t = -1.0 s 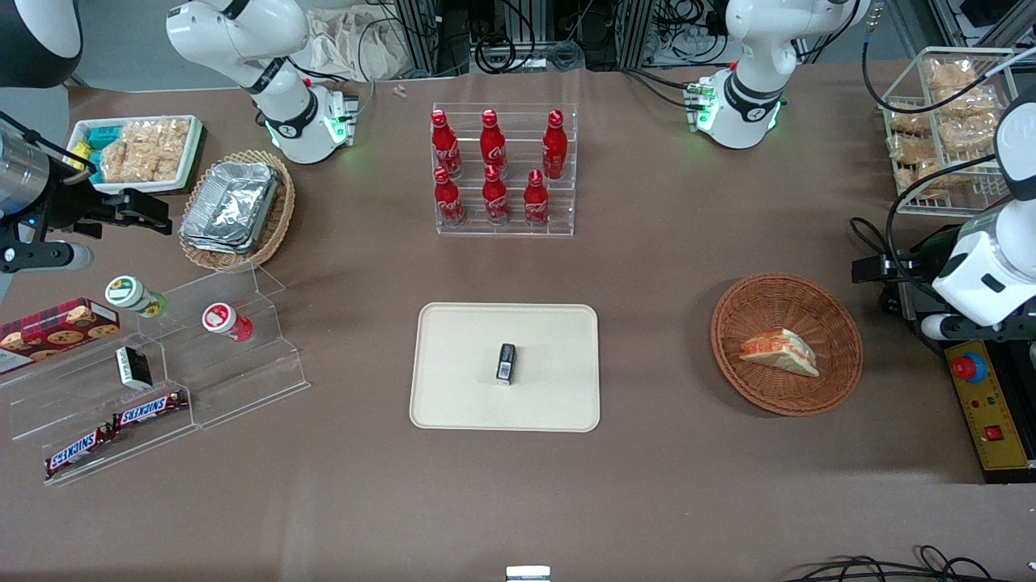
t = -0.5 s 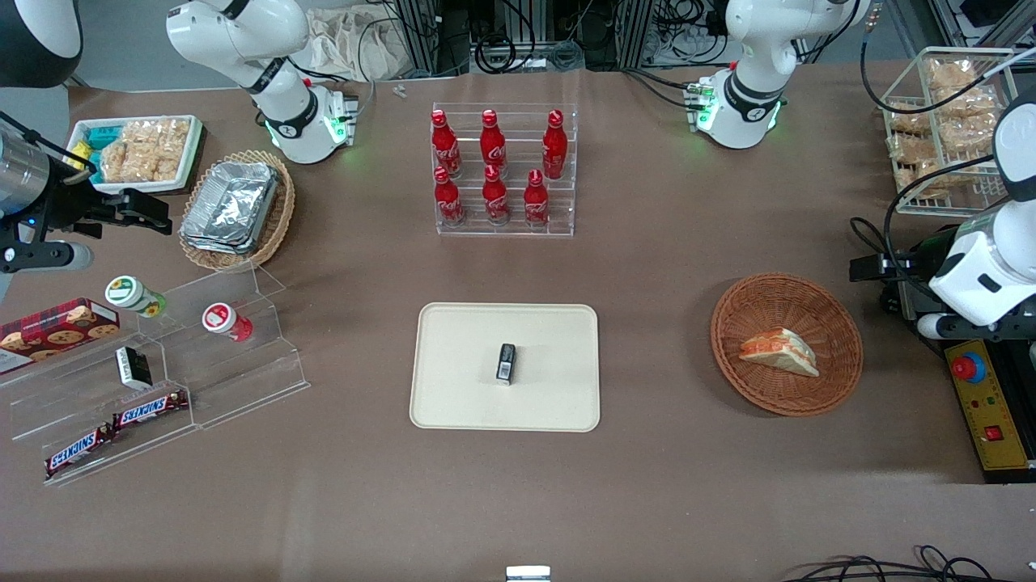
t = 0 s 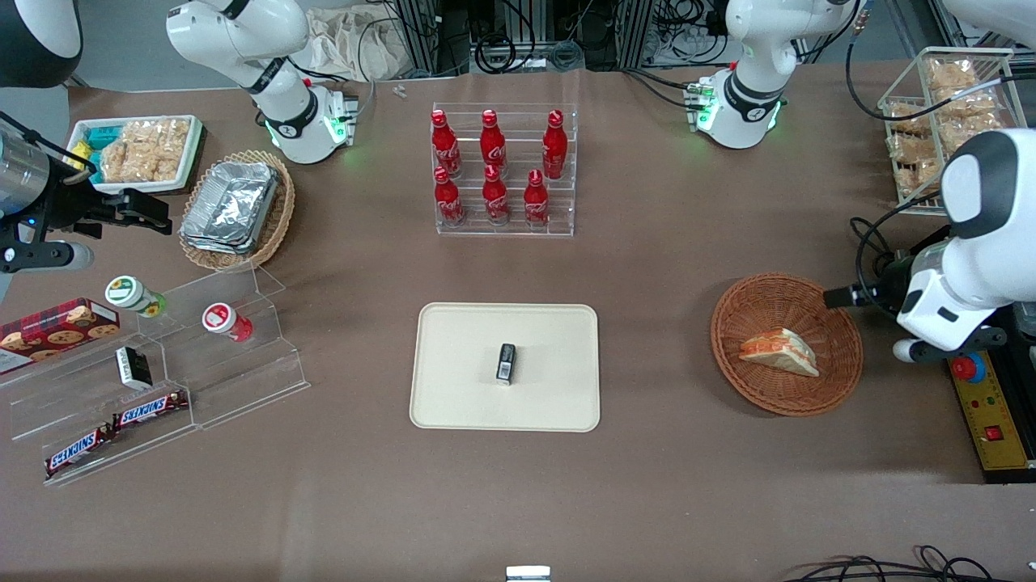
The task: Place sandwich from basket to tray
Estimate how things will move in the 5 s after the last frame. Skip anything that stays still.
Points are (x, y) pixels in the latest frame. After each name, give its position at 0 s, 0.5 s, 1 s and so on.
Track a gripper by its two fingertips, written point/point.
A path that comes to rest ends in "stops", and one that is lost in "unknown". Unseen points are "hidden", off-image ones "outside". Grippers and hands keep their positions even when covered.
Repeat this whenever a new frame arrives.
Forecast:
wrapped triangular sandwich: (782, 351) (782, 351) (782, 351) (782, 351) (782, 351) (781, 350) (781, 348) (771, 334) (756, 312) (714, 301) (638, 325)
gripper: (828, 309)/(879, 297) (816, 350)/(845, 315) (805, 364)/(819, 323) (807, 367)/(814, 324) (801, 365)/(806, 323) (799, 365)/(804, 325) (796, 362)/(798, 332) (795, 349)/(796, 340) (803, 315)/(805, 308) (721, 299)/(727, 295) (626, 312)/(633, 311)

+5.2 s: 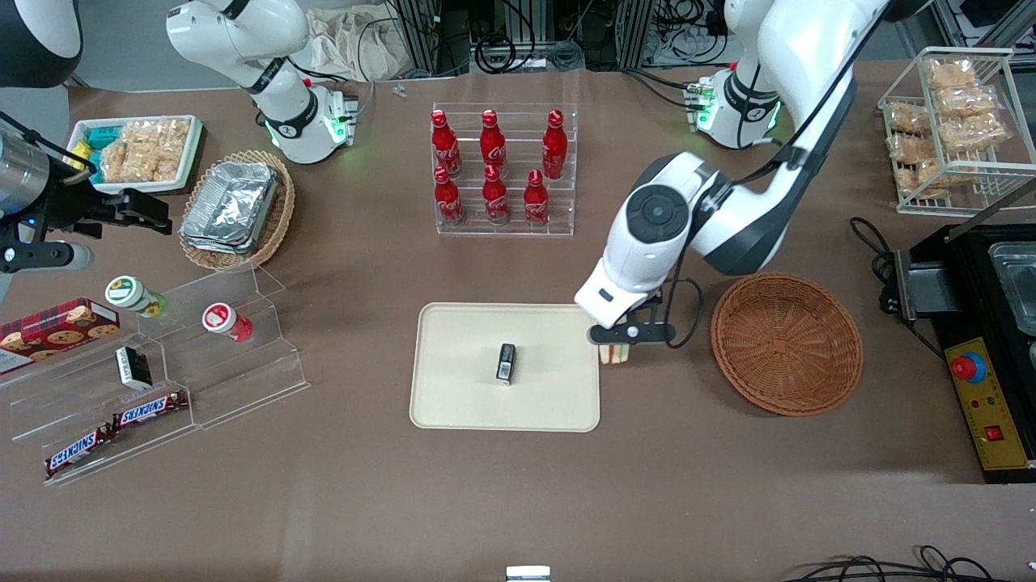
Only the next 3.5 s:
wrapped triangular sandwich: (614, 336) (593, 352) (579, 351) stops
gripper: (609, 319)/(616, 319) (587, 344)/(594, 344) (578, 349)/(585, 349) (568, 349)/(590, 350) (584, 338)/(629, 335) (636, 331)/(688, 321) (715, 306)/(771, 287) (770, 294)/(829, 275)

